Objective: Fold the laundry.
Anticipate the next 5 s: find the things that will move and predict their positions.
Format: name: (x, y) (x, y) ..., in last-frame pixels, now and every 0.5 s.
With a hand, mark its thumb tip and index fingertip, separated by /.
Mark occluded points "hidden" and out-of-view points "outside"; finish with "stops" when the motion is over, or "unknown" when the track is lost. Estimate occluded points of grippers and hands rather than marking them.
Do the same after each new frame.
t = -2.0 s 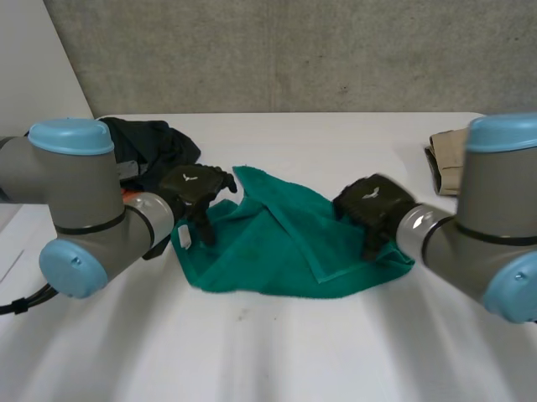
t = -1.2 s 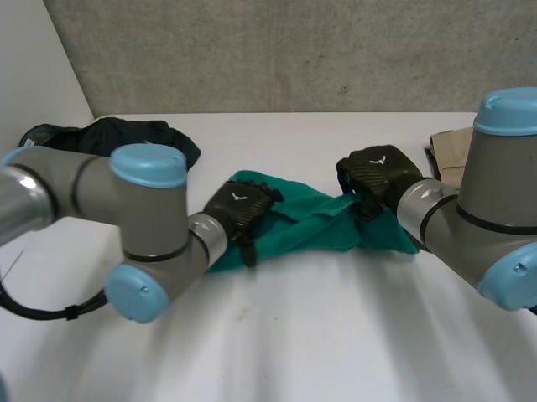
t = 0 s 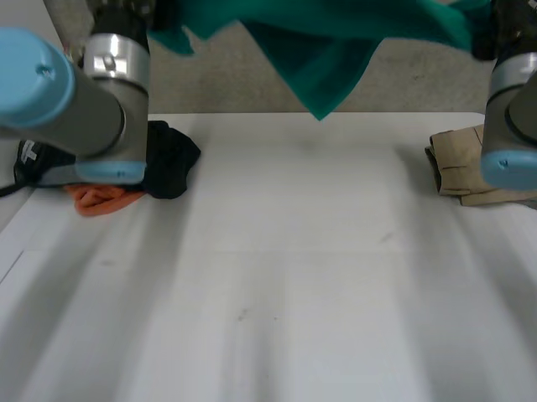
green towel: (317, 29) (298, 222) (298, 222) (297, 214) (296, 205) (316, 190) (354, 177) (360, 166) (344, 155) (295, 183) (303, 144)
left robot hand: (164, 25)/(171, 12) (186, 270)/(196, 234) (215, 258)/(237, 224) (195, 242)/(214, 210) (174, 226)/(191, 197) (161, 183)/(175, 155) (162, 126)/(171, 91) (182, 120)/(189, 86) (215, 147)/(221, 121) (211, 169)/(222, 146) (215, 230)/(231, 201)
right robot hand: (480, 54)/(488, 25) (428, 248)/(418, 225) (434, 243)/(423, 221) (458, 218)/(448, 197) (482, 194)/(473, 172) (511, 148)/(504, 124) (497, 103)/(494, 77) (489, 70)/(485, 46) (484, 44)/(477, 26) (470, 131)/(465, 111) (437, 220)/(429, 199)

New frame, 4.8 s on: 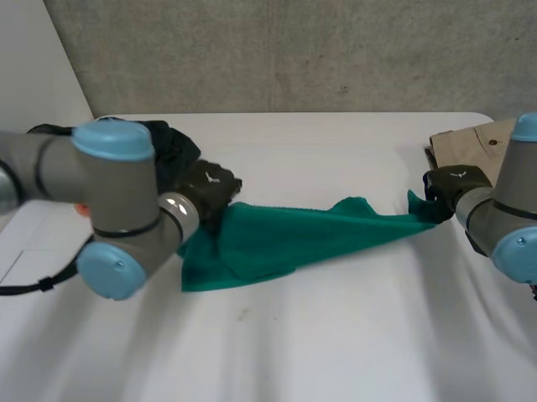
green towel: (289, 238) (323, 3) (289, 196) (298, 204) (296, 206) (286, 206) (282, 209) (298, 190) (306, 74) (290, 189) (294, 198)
left robot hand: (215, 230)/(231, 201) outside (201, 227)/(213, 204) (205, 205)/(222, 167) (201, 192)/(217, 154) (192, 184)/(205, 156) (183, 175)/(193, 154) (175, 159)/(186, 139) outside (185, 243)/(201, 212) (175, 221)/(202, 174)
right robot hand: (437, 220)/(429, 199) outside (436, 206)/(432, 191) (446, 224)/(419, 186) (448, 226)/(419, 188) (446, 217)/(428, 193) (453, 205)/(441, 192) (485, 183)/(468, 170) outside (438, 230)/(428, 212) (443, 249)/(430, 229)

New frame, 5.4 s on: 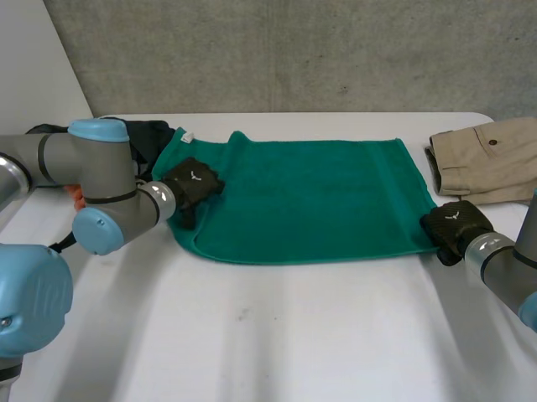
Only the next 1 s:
green towel: (294, 198) (294, 198) (298, 211)
left robot hand: (190, 226)/(221, 191) (182, 224)/(203, 202) (130, 255)/(146, 232)
right robot hand: (443, 255)/(430, 236) (444, 255)/(431, 236) (495, 265)/(479, 255)

